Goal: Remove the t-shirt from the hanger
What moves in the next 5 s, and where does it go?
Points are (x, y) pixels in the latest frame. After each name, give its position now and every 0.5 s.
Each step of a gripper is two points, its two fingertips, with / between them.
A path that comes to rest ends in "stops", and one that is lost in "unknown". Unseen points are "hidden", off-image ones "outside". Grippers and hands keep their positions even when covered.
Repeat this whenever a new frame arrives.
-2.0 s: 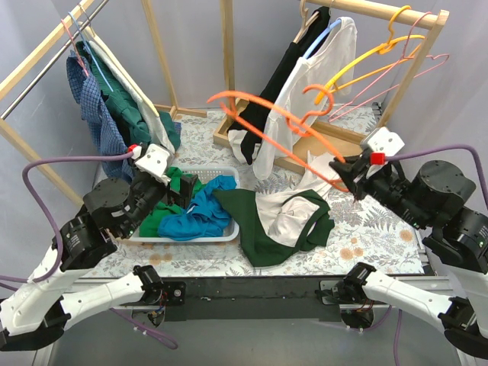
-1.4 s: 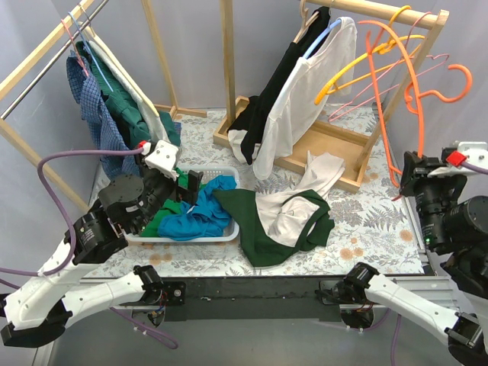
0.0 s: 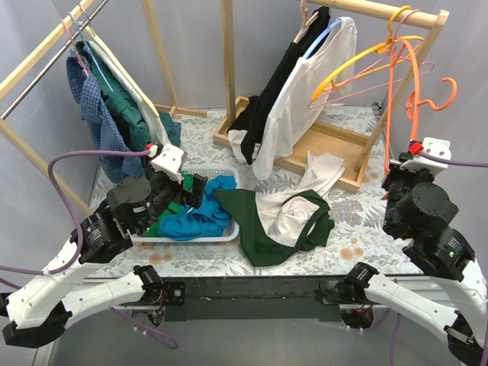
orange plastic hanger: (406, 107) (398, 88) (391, 69) (402, 54) (394, 50) (384, 50) (391, 55) (393, 63) (393, 67) stops
yellow plastic hanger: (368, 59) (357, 58) (347, 57) (342, 56) (347, 59) (349, 59) (342, 58) (343, 56) (340, 51) (342, 56) (342, 56)
pink wire hanger: (375, 73) (366, 72) (356, 70) (347, 67) (349, 69) (346, 70) (350, 70) (348, 68) (342, 63) (351, 69) (351, 69)
robot's left gripper: (175, 160)/(208, 176) (173, 162)/(206, 178) (175, 163)/(207, 180) (180, 165)/(211, 182) (182, 165)/(213, 184) (189, 167)/(218, 187) (196, 166)/(225, 185) (239, 119)/(270, 141) (294, 71)/(316, 86) (287, 61)/(305, 70) (294, 71)/(309, 80)
robot's right gripper: (403, 155)/(405, 155) (373, 126)/(375, 126) (394, 124)/(396, 124) (404, 99)/(407, 100) (394, 91)/(395, 91) (394, 89)/(396, 89) (381, 100)/(408, 100) (368, 140)/(394, 142) (345, 173)/(364, 173) (343, 177)/(361, 177) (344, 177)/(362, 177)

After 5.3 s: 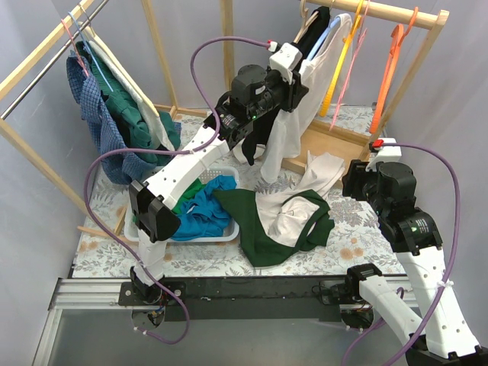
orange plastic hanger: (390, 69) (385, 65) (384, 67) (388, 68) (396, 70) (396, 69) (396, 69) (395, 69) (392, 69) (393, 63) (395, 49)
white t-shirt: (302, 95) (308, 97) (305, 90) (287, 98) (268, 109) (246, 109) (258, 101) (263, 98) (264, 98) (269, 93) (280, 82)
light blue hanger: (324, 40) (330, 43) (322, 34) (297, 47) (272, 61) (247, 60) (260, 44) (265, 37) (267, 37) (274, 32) (286, 19)
green and white shirt: (284, 215) (284, 215) (284, 215) (284, 215) (284, 215) (284, 215) (284, 215) (283, 215) (281, 213) (263, 211) (224, 216)
yellow plastic hanger: (342, 56) (338, 55) (340, 56) (340, 56) (342, 57) (343, 58) (346, 59) (347, 59) (347, 59) (348, 53) (352, 40)
pink wire hanger: (350, 69) (345, 67) (348, 69) (348, 66) (351, 67) (348, 69) (346, 69) (347, 69) (350, 69) (353, 63) (357, 49)
robot's left gripper: (302, 85)/(307, 88) (301, 83)/(304, 85) (298, 73)/(302, 75) (270, 90)/(274, 92) (240, 110)/(243, 112) (203, 123)/(207, 126) (228, 96)/(232, 98) (232, 90)/(236, 92) (232, 90)/(236, 92) (244, 81)/(248, 83) (256, 65)/(261, 67)
robot's right gripper: (344, 177)/(362, 177) (345, 180)/(363, 180) (345, 182)/(363, 182) (345, 183)/(365, 183) (347, 177)/(370, 177) (341, 178)/(367, 176) (306, 203)/(328, 194) (289, 226)/(311, 219) (295, 219)/(296, 219) (272, 190)/(274, 189) (216, 200)/(218, 197)

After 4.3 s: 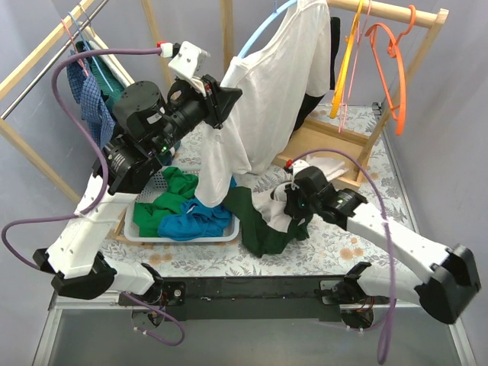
orange plastic hanger: (392, 69) (394, 54) (394, 51) (389, 63) (386, 65) (383, 64) (383, 62) (384, 62) (386, 61) (388, 62) (390, 63)
white t-shirt: (265, 98) (275, 87) (280, 82) (274, 89) (273, 92) (273, 95) (262, 104) (255, 113) (248, 122) (246, 117) (244, 111)
light blue hanger: (270, 37) (281, 24) (284, 20) (274, 30) (272, 34) (272, 36) (255, 62) (253, 69) (252, 76) (247, 67) (242, 56)
green and white shirt: (278, 209) (239, 214) (206, 213) (184, 201) (175, 204) (172, 212) (183, 212) (185, 213) stops
yellow plastic hanger: (347, 58) (351, 45) (351, 41) (345, 52) (342, 55) (342, 55) (345, 56) (346, 57) (348, 58) stops
pink wire hanger: (352, 69) (356, 54) (357, 51) (352, 64) stops
robot's left gripper: (236, 86)/(240, 88) (251, 68)/(255, 70) (251, 68)/(255, 71) (235, 80)/(239, 83) (235, 81)/(239, 83) (233, 86)/(237, 88) (209, 114)/(213, 117) (208, 121)/(212, 124) (202, 132)/(205, 135) (189, 129)/(192, 134) (177, 139)/(180, 143)
robot's right gripper: (288, 210)/(289, 209) (237, 189)/(239, 186) (203, 199)/(204, 196) (182, 180)/(183, 176) (181, 172)/(183, 169) (197, 187)/(199, 184) (208, 208)/(210, 205) (202, 225)/(218, 205) (246, 230)/(270, 207) (277, 195)/(306, 175) (313, 151)/(349, 130)

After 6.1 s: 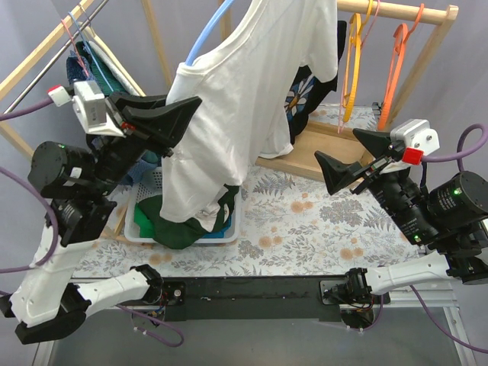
white t-shirt: (240, 99) (208, 97) (176, 95) (212, 116) (250, 137) (255, 165) (255, 202) (251, 213) (241, 216) (242, 216) (248, 215)
light blue hanger: (233, 34) hidden hidden hidden (255, 69) (274, 110) (282, 163) (277, 180) (262, 184) (261, 184) (265, 182)
robot's left gripper: (194, 92)/(198, 95) (201, 67)/(205, 71) (44, 118)/(48, 127) (185, 126)/(188, 131) (192, 121)/(195, 125) (229, 160)/(231, 164) (221, 191)/(222, 196) (220, 197)/(221, 202) (203, 201)/(205, 206) stops
robot's right gripper: (316, 150)/(351, 129) (310, 154)/(346, 132) (310, 157)/(344, 135) (297, 173)/(327, 144) (314, 166)/(346, 139) (295, 160)/(328, 127) (298, 175)/(324, 141) (262, 190)/(285, 153) (253, 185)/(267, 156) (255, 183)/(265, 160) (254, 174)/(261, 158)

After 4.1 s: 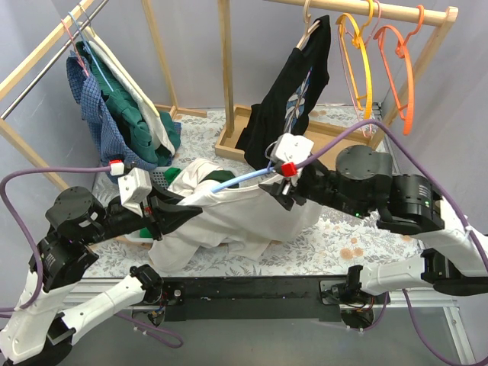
white t-shirt: (238, 217) (244, 216) (249, 215) (255, 214) (261, 213) (267, 213) (267, 213) (240, 212) (236, 216) stops
light blue hanger: (258, 185) (262, 183) (266, 181) (270, 179) (280, 181) (290, 183) (297, 186) (252, 183) (238, 191) (235, 193) (235, 193)
yellow plastic hanger: (358, 61) (357, 61) (355, 60) (354, 60) (352, 59) (350, 59) stops
robot's left gripper: (202, 202)/(203, 207) (203, 202)/(204, 207) (202, 202)/(204, 207) (192, 180)/(206, 207) (187, 182)/(203, 200) (204, 194)/(205, 195) (202, 189)/(203, 191) (171, 168)/(174, 168) (163, 174)/(165, 174) (157, 187)/(159, 187) (158, 200)/(160, 199)
robot's right gripper: (259, 184)/(270, 160) (254, 182)/(264, 159) (258, 172)/(262, 165) (267, 172)/(272, 162) (287, 173)/(292, 163) (294, 176)/(299, 166) (303, 178)/(308, 168) (332, 177)/(332, 177) (325, 174)/(325, 174) (260, 202)/(271, 187) (242, 187)/(251, 177)

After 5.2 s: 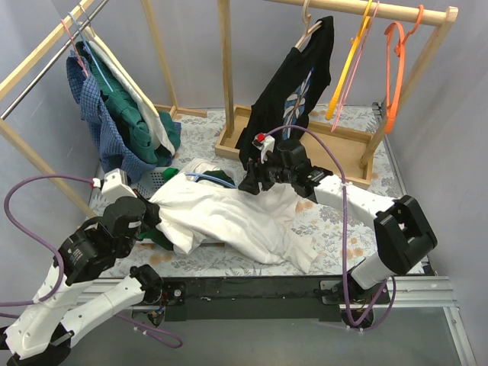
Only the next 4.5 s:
white t-shirt: (233, 218) (233, 218) (233, 217) (233, 216) (233, 218) (235, 222) (246, 219) (254, 219) (258, 221) (261, 223)
light blue hanger: (235, 194) (235, 194) (235, 193) (233, 191) (234, 186) (238, 179) (243, 158) (263, 141) (275, 163) (283, 196)
robot's left gripper: (155, 205)/(157, 205) (156, 207)/(157, 206) (156, 208)/(158, 207) (157, 209)/(158, 208) (156, 209)/(158, 209) (159, 206)/(160, 206) (202, 188)/(203, 188) (244, 175)/(245, 176) (223, 164)/(245, 174) (184, 163)/(208, 183)
robot's right gripper: (239, 186)/(249, 178) (239, 188)/(248, 183) (236, 183)/(244, 178) (229, 183)/(238, 176) (238, 179)/(238, 179) (251, 175)/(251, 175) (258, 143)/(258, 143) (284, 122)/(284, 122) (292, 134)/(292, 134) (293, 170)/(293, 170)

